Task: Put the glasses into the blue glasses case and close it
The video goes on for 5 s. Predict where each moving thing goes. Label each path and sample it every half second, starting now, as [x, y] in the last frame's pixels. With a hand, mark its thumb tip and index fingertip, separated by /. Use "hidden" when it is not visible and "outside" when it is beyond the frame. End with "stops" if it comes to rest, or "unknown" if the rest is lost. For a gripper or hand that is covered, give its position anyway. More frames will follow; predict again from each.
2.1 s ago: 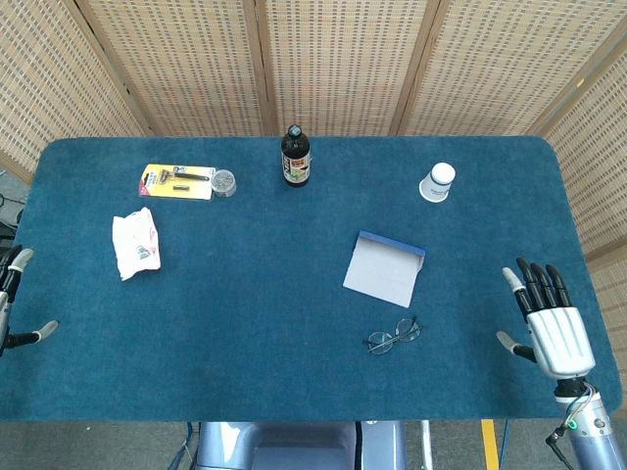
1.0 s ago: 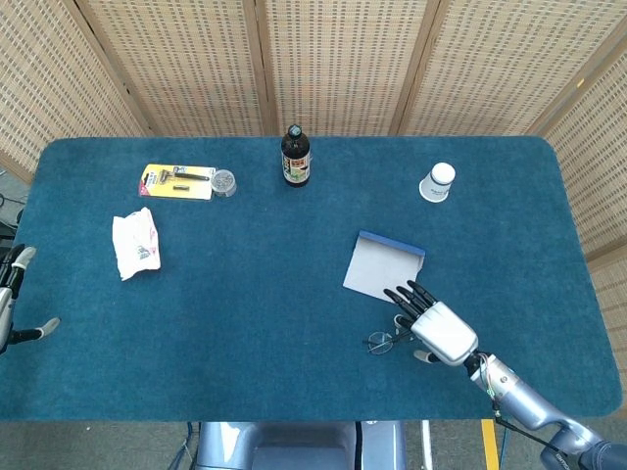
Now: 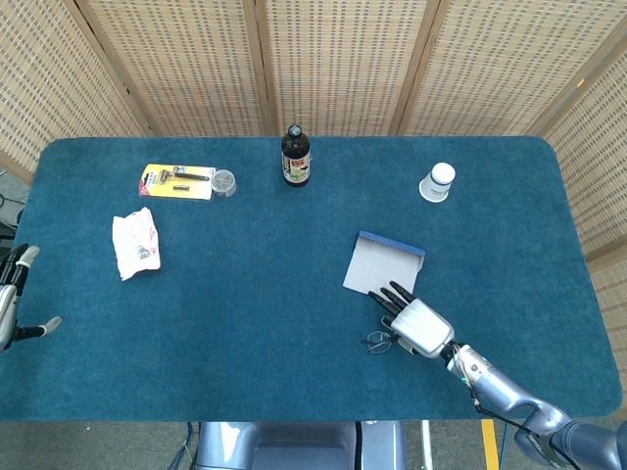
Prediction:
wire-rimmed glasses: [393, 336] [388, 328] [378, 302] [369, 273] [373, 265] [381, 261] [386, 259] stops
right hand: [397, 341]/[383, 319] [391, 336]/[382, 318] [381, 312]/[375, 288] [377, 294]/[368, 258] [378, 286]/[371, 252] [386, 282]/[379, 250] [391, 277]/[383, 234] [385, 282]/[374, 226] [370, 294]/[366, 259] [368, 302]/[363, 271] [370, 302]/[363, 272]

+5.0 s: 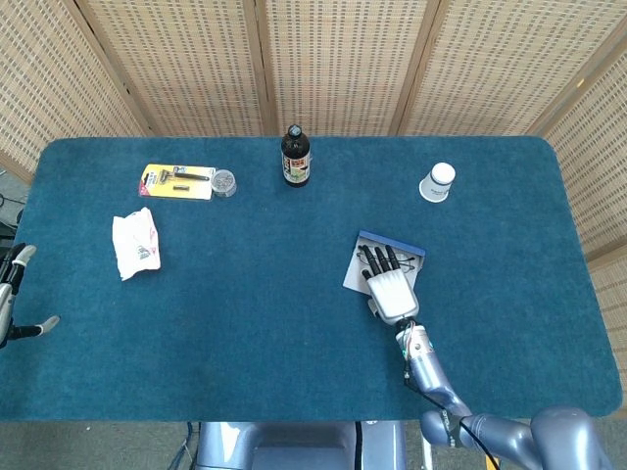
wire-rimmed glasses: [386, 259] [387, 256] [389, 250] [390, 248] [389, 250] [388, 255] [389, 280] [392, 292] [394, 291] hidden hidden
blue glasses case: [384, 268] [385, 262] [388, 251] [391, 245] [391, 248] [391, 253] [393, 278] [395, 291] stops
right hand: [370, 302]/[363, 272] [373, 294]/[367, 269] [376, 277]/[374, 255] [383, 266]/[384, 243] [384, 266]/[384, 246] [386, 268]/[384, 250] [396, 293]/[392, 274] [398, 304]/[393, 287] [397, 305]/[390, 287] [400, 305]/[384, 268] [401, 301]/[381, 253]

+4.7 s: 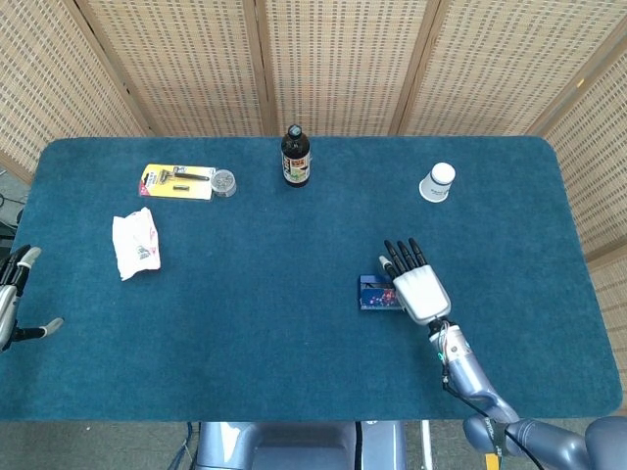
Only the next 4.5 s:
left hand: [62, 319]/[40, 249] [62, 318]/[40, 249] [62, 318]/[39, 249] [62, 318]/[39, 249] [62, 318]/[40, 249] [62, 319]/[40, 248] [62, 318]/[39, 248] [63, 317]/[40, 248] [64, 319]/[41, 249] [51, 319]/[24, 248]
right hand: [403, 305]/[381, 258] [401, 299]/[381, 251] [398, 288]/[382, 245] [397, 286]/[382, 237] [398, 291]/[381, 236] [400, 312]/[375, 255] [398, 312]/[377, 263] [393, 306]/[382, 269] [396, 317]/[370, 261] [444, 309]/[436, 242]

